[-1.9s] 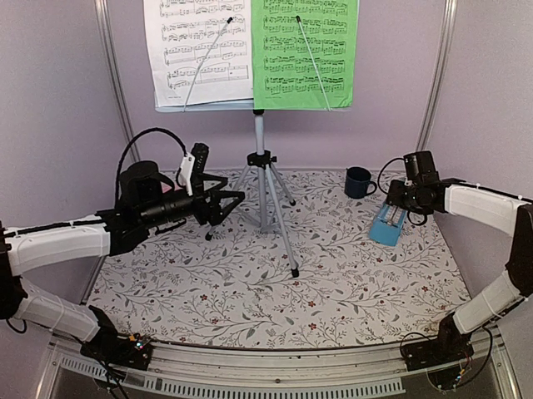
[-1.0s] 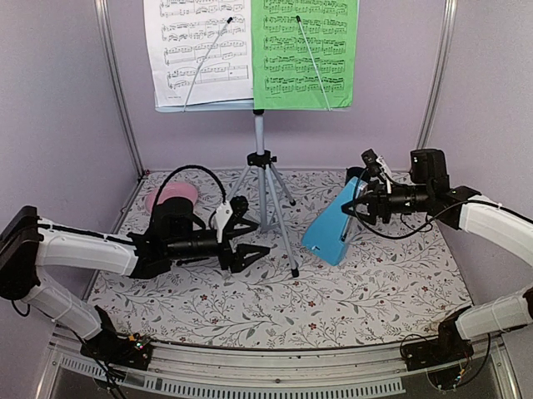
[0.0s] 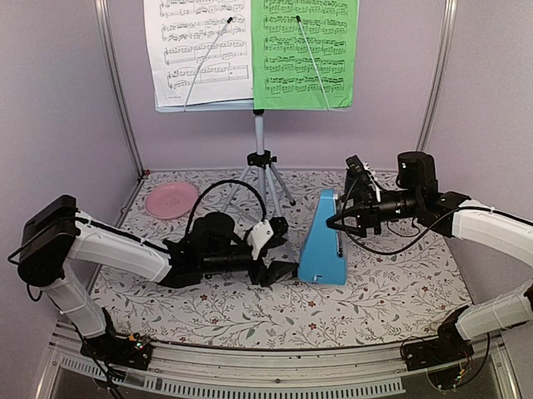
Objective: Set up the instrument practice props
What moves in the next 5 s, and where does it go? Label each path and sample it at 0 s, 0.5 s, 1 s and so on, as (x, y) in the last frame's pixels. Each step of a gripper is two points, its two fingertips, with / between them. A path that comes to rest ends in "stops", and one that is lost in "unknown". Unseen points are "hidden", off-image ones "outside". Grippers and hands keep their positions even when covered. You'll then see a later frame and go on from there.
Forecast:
blue metronome: (324, 244) (326, 246) (340, 247) (342, 244) (344, 246) (344, 246) (343, 247) (340, 248) (330, 251) stops
clear metronome cover: (340, 226) (340, 232) (354, 234) (356, 230) (357, 233) (357, 233) (356, 234) (348, 237) (331, 243) stops
robot's left gripper: (286, 243)/(297, 267) (265, 246)/(280, 267) (302, 252)/(317, 281) (317, 254)/(333, 281) (319, 260)/(333, 281) (320, 261)/(333, 280) (308, 260)/(327, 284) (297, 244)/(319, 272) (289, 245)/(311, 274) (293, 238)/(316, 267) (312, 217)/(340, 238)
robot's right gripper: (327, 223)/(326, 210) (325, 224)/(334, 216) (340, 223)/(356, 221) (345, 218)/(361, 218) (346, 221)/(362, 222) (347, 221)/(363, 223) (348, 223)/(365, 225) (331, 225)/(352, 224) (316, 225)/(348, 228) (338, 216)/(362, 223) (364, 210)/(381, 220)

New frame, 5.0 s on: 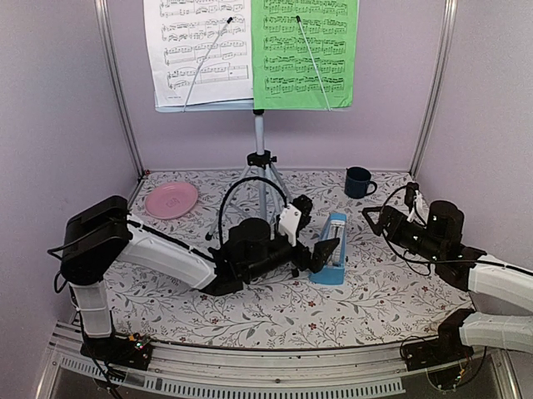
blue metronome: (330, 251) (330, 251) (328, 255) (326, 260) (326, 265) (326, 265) (327, 264) (330, 261) (328, 263) (327, 254) (326, 241)
clear metronome cover: (331, 243) (331, 243) (330, 246) (327, 251) (322, 255) (322, 255) (323, 254) (328, 250) (324, 253) (324, 245) (324, 232)
robot's left gripper: (310, 219)/(338, 241) (325, 221)/(357, 232) (325, 225)/(351, 233) (326, 230)/(348, 244) (328, 178)/(340, 193) (326, 196)/(349, 230) (323, 242)/(345, 262) (326, 241)/(350, 259) (323, 249)/(342, 268) (322, 242)/(340, 263) (321, 216)/(342, 239)
robot's right gripper: (363, 211)/(380, 221) (372, 204)/(389, 215) (372, 210)/(390, 221) (366, 240)/(380, 245) (356, 243)/(365, 240) (361, 235)/(373, 233) (363, 235)/(377, 234) (363, 234)/(379, 234) (364, 233)/(379, 234) (364, 236)/(379, 236) (360, 249)/(374, 248)

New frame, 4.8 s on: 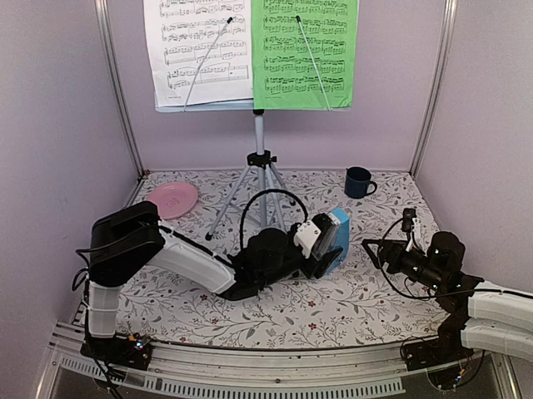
blue metronome: (326, 245) (326, 236) (327, 227) (327, 228) (325, 228) (323, 227) (315, 230) (312, 228) (315, 222) stops
clear metronome cover: (323, 236) (326, 228) (329, 220) (329, 221) (327, 221) (324, 220) (314, 226) (309, 224) (314, 218) stops
robot's left gripper: (320, 228)/(340, 249) (321, 208)/(342, 232) (320, 203)/(343, 227) (321, 204)/(344, 228) (321, 205)/(344, 229) (317, 202)/(340, 227) (308, 207)/(332, 233) (309, 202)/(333, 228) (312, 196)/(337, 222) stops
robot's right gripper: (363, 242)/(378, 242) (350, 253)/(363, 248) (337, 253)/(350, 246) (339, 242)/(349, 237) (339, 240)/(345, 237) (341, 236)/(341, 236) (350, 229)/(350, 228) (340, 240)/(349, 235) (329, 239)/(340, 232) (336, 232)/(343, 229) (333, 234)/(342, 229)

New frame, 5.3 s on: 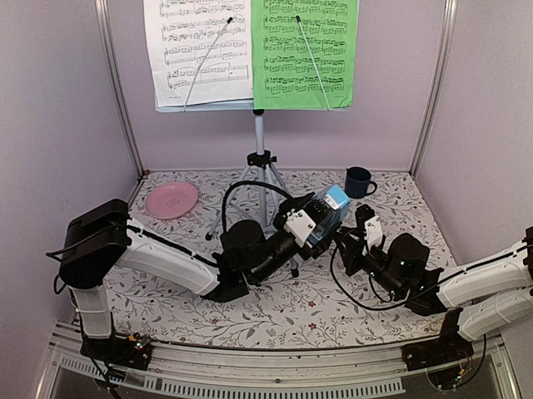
blue metronome: (319, 222) (320, 222) (319, 223) (317, 227) (313, 232) (298, 237) (264, 246) (256, 253) (250, 260) (247, 266) (247, 266)
clear metronome cover: (318, 217) (319, 218) (318, 219) (314, 224) (308, 230) (291, 233) (252, 239) (243, 244) (237, 250) (233, 256) (233, 256)
robot's left gripper: (315, 196)/(339, 222) (316, 196)/(340, 223) (316, 196)/(340, 223) (314, 202)/(338, 230) (313, 205)/(336, 234) (295, 210)/(318, 237) (251, 227)/(274, 250) (241, 241)/(263, 258) (240, 245)/(261, 259) (231, 235)/(256, 255) (219, 235)/(241, 260)
robot's right gripper: (333, 233)/(340, 229) (338, 230)/(342, 227) (339, 230)/(340, 229) (342, 233)/(343, 233) (341, 237)/(342, 236) (322, 251)/(339, 238) (303, 242)/(322, 225) (286, 215)/(307, 202) (269, 207)/(289, 197) (258, 211)/(277, 202) (253, 221)/(270, 213)

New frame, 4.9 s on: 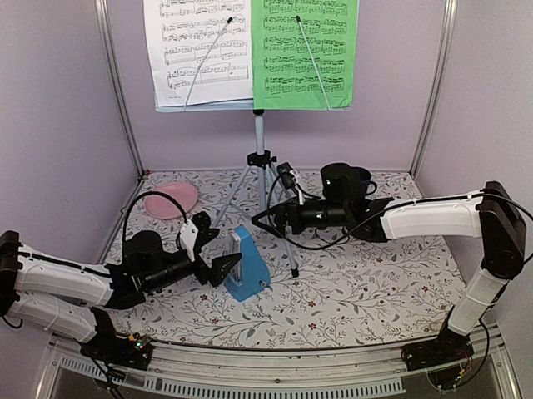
blue metronome: (247, 266) (247, 266) (251, 264) (259, 260) (259, 260) (259, 260) (259, 260) (258, 261) (254, 262) stops
clear metronome cover: (233, 256) (234, 256) (238, 254) (247, 250) (247, 250) (247, 250) (247, 250) (247, 251) (244, 253) stops
robot's left gripper: (220, 232)/(241, 256) (222, 269)/(236, 287) (232, 275)/(242, 287) (232, 249)/(248, 270) (243, 228)/(259, 250) (246, 227)/(262, 249) (247, 227)/(260, 245) (246, 229)/(256, 241) (242, 231)/(251, 244) stops
robot's right gripper: (253, 220)/(270, 212) (253, 221)/(270, 213) (253, 221)/(271, 212) (257, 219)/(275, 211) (255, 222)/(272, 217) (255, 220)/(269, 223) (255, 222)/(268, 227) (257, 223)/(269, 227) (255, 224)/(266, 226) (255, 224)/(267, 226) (256, 226)/(271, 227)

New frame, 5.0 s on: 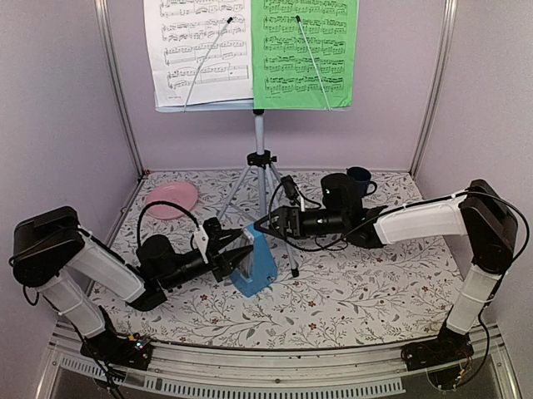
clear metronome cover: (243, 254) (242, 253) (239, 252) (227, 251) (199, 236) (194, 251) (196, 255) (196, 255) hidden hidden hidden
robot's left gripper: (243, 233)/(251, 247) (242, 233)/(251, 247) (236, 236)/(244, 251) (218, 222)/(228, 235) (188, 214)/(200, 216) (181, 238)/(190, 238) (178, 232)/(194, 231) (205, 232)/(218, 244) (230, 229)/(240, 237) (238, 231)/(247, 238) (243, 232)/(252, 241)

